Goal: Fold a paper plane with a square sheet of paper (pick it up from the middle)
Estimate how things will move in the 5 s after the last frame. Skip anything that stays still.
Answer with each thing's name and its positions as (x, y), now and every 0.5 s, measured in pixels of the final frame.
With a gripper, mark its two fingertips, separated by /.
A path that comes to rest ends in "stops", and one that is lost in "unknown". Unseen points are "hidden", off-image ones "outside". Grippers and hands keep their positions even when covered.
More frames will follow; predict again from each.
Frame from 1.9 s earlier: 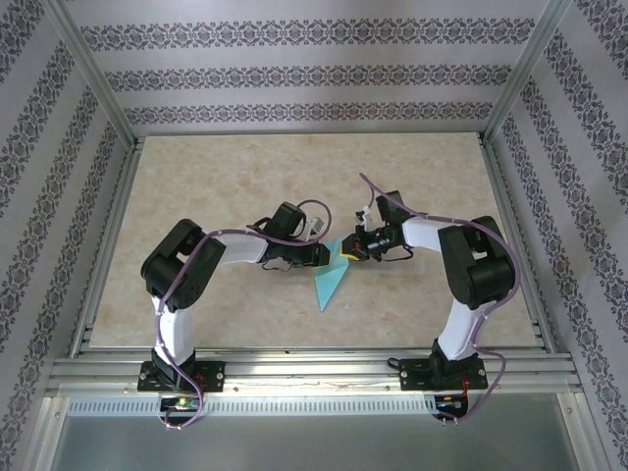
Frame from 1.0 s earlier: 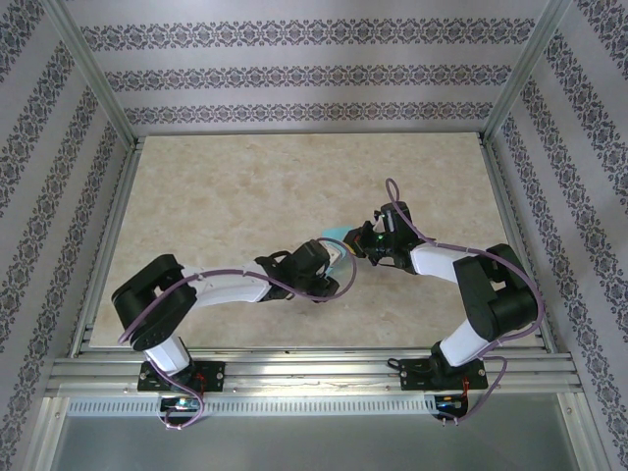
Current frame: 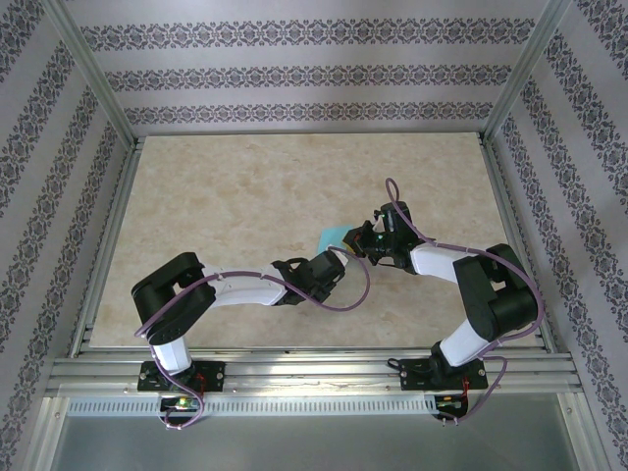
teal folded paper: (333, 259) (333, 259) (332, 258) (334, 258) (338, 261) (340, 261) (344, 260) (349, 262) stops
robot's left gripper: (316, 274)/(326, 283) (317, 273)/(325, 282) (318, 274)/(323, 279) (319, 276)/(320, 276) (325, 280)/(326, 280) (327, 282)/(328, 282) (334, 284)/(334, 285) (342, 287)/(342, 287) stops
robot's right gripper: (342, 241)/(342, 241) (342, 241)/(342, 241) (342, 241)/(342, 241) (342, 240)/(343, 243) (362, 235)/(368, 241) (371, 247)/(378, 254) (360, 254)/(367, 260) (352, 261)/(353, 262) (347, 263)/(347, 263) stops

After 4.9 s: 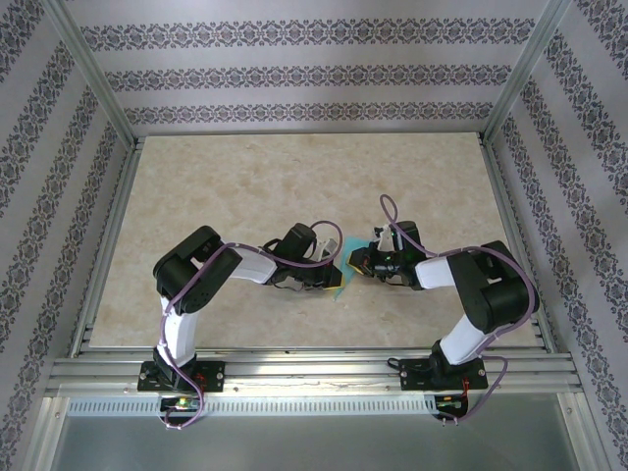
robot's left gripper: (343, 285)/(344, 284) (343, 285)/(344, 285) (340, 287)/(342, 287) (338, 291)/(340, 291) (334, 298)/(334, 298) (331, 303)/(331, 303) (335, 291)/(336, 291) (350, 275)/(350, 275) (347, 286)/(348, 286) (344, 293)/(344, 292) (344, 296)/(345, 296)

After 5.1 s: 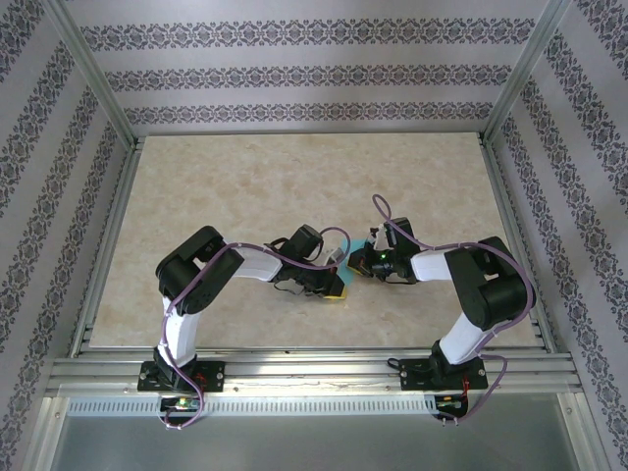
robot's left gripper: (344, 297)/(345, 297) (343, 302)/(343, 302) (337, 311)/(338, 311) (351, 277)/(351, 276) (347, 282)/(347, 282) (344, 286)/(345, 286) (340, 292)/(340, 292) stops
robot's right gripper: (347, 264)/(348, 264) (348, 265)/(349, 265) (348, 265)/(349, 265) (348, 265)/(348, 265) (348, 265)/(348, 265) (349, 259)/(351, 260) (346, 261)/(347, 261) (346, 271)/(346, 271) (354, 261)/(355, 262) (368, 250)/(369, 250) (364, 231)/(364, 231)

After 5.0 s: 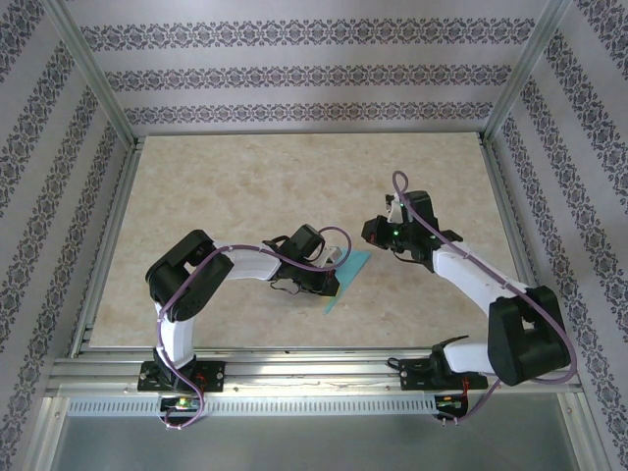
robot's left gripper: (336, 294)/(337, 294) (336, 294)/(336, 294) (335, 294)/(336, 294) (344, 285)/(344, 285) (333, 300)/(334, 300) (324, 310)/(326, 310) (340, 276)/(340, 276) (342, 273)/(342, 273) (338, 279)/(338, 279) stops
robot's right gripper: (363, 231)/(363, 232) (344, 264)/(344, 264) (346, 269)/(346, 269) (345, 268)/(345, 268) (345, 268)/(345, 268) (345, 268)/(345, 268) (345, 268)/(345, 268) (343, 266)/(343, 266) (343, 266)/(343, 266) (350, 250)/(351, 251) (354, 263)/(354, 263)

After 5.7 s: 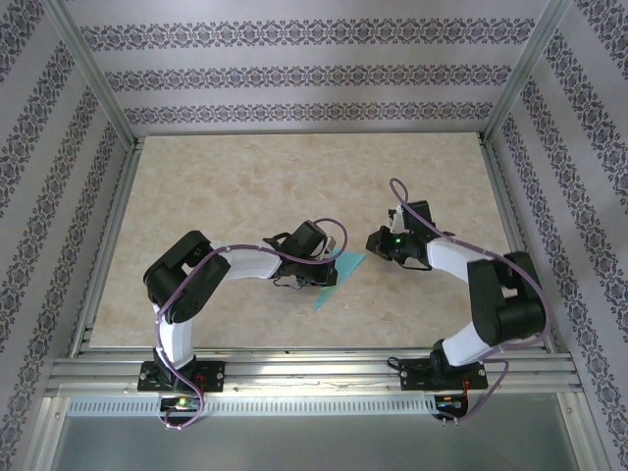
teal folded paper: (339, 272) (337, 272) (336, 272) (336, 272) (336, 273) (336, 274) (333, 268) (331, 260) stops
robot's left gripper: (334, 282)/(335, 282) (327, 277)/(334, 277) (309, 268)/(317, 267) (315, 276)/(320, 275) (316, 282)/(322, 281) (319, 283)/(324, 283) (323, 286)/(328, 285) (332, 282)/(333, 282) (320, 264)/(320, 264) (318, 266)/(318, 266) (318, 271)/(321, 271)
robot's right gripper: (366, 246)/(368, 247) (360, 274)/(362, 276) (358, 271)/(360, 273) (355, 271)/(358, 273) (352, 272)/(355, 274) (349, 275)/(352, 277) (348, 275)/(351, 277) (347, 274)/(351, 277) (334, 256)/(342, 262) (329, 261)/(332, 263) (328, 264)/(329, 264)

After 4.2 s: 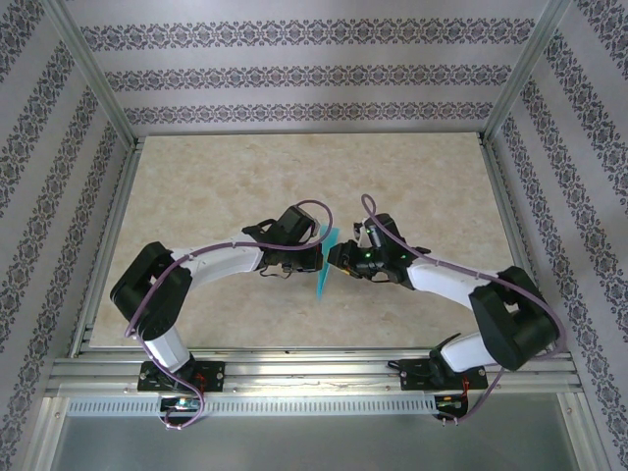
robot's left gripper: (319, 265)/(320, 265) (320, 266)/(321, 266) (318, 271)/(322, 271) (313, 270)/(321, 270) (307, 267)/(321, 268) (314, 264)/(325, 265) (316, 270)/(325, 270) (317, 275)/(324, 275) (320, 276)/(326, 276) (322, 276)/(324, 276) (308, 267)/(311, 267)
robot's right gripper: (327, 259)/(335, 264) (330, 264)/(330, 264) (328, 264)/(328, 264) (328, 264)/(328, 264) (328, 267)/(328, 267) (328, 268)/(329, 268) (328, 267)/(328, 267) (329, 268)/(329, 268) (330, 269)/(331, 269) (332, 266)/(334, 268) (348, 256)/(351, 258)

